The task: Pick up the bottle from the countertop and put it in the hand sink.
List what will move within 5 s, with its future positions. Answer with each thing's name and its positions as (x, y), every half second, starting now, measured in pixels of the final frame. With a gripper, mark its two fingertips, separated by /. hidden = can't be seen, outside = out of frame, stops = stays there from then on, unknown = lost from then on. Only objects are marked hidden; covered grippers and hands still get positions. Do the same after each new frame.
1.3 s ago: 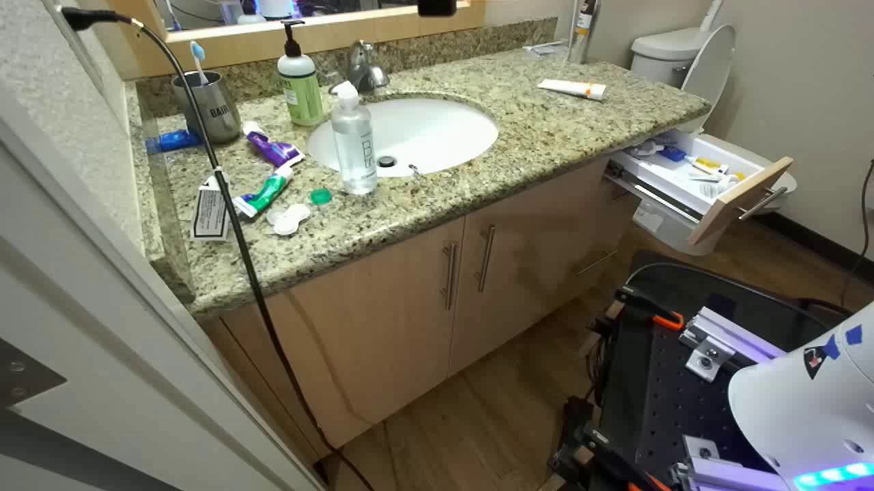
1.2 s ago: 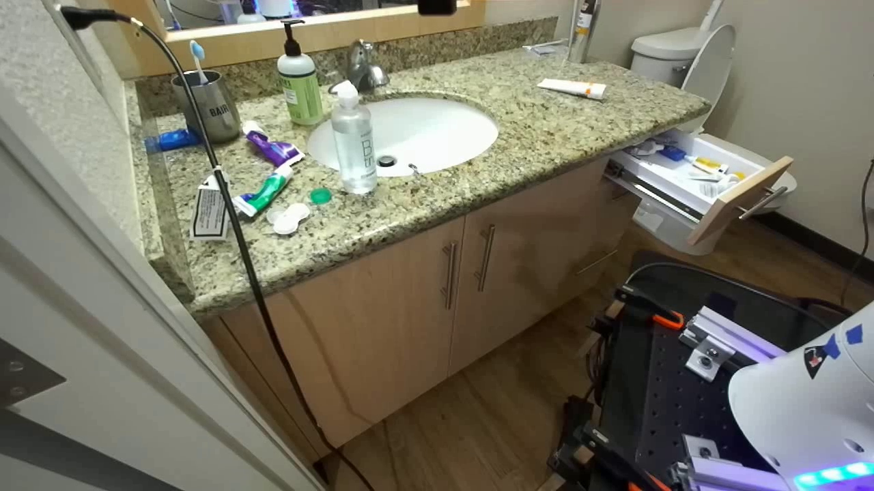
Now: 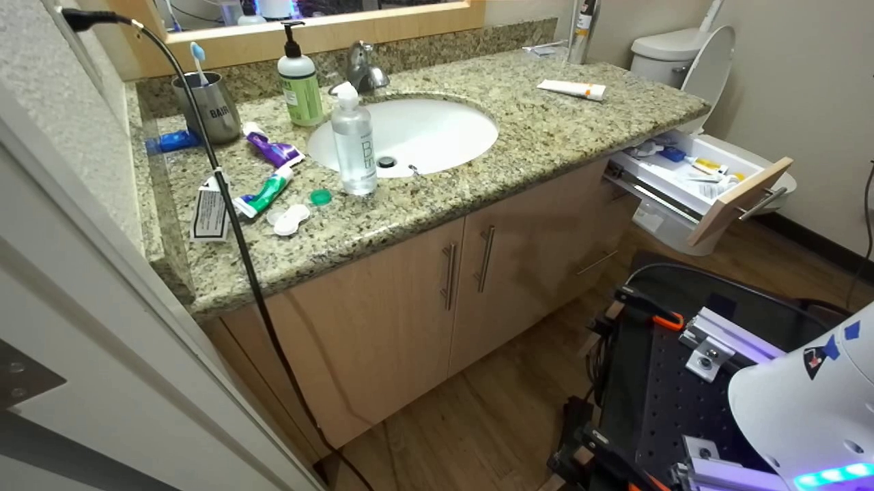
robot gripper: outside outside outside outside outside (294, 25)/(288, 7) (312, 44)/(308, 28) (321, 55)/(318, 40) (300, 54)/(297, 39) stops

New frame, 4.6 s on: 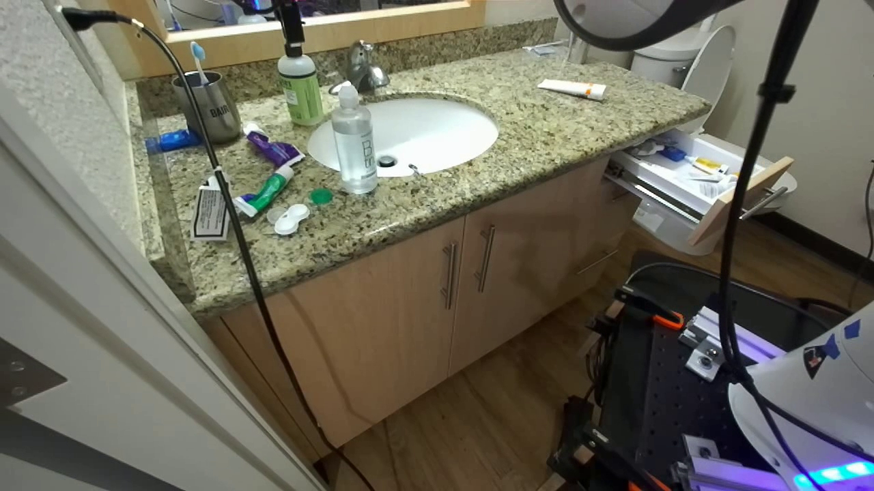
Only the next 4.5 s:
green-labeled soap pump bottle: (300, 85) (300, 85) (303, 83) (307, 71) (320, 30) (330, 70) (340, 111) (350, 149) (357, 155) (359, 157)

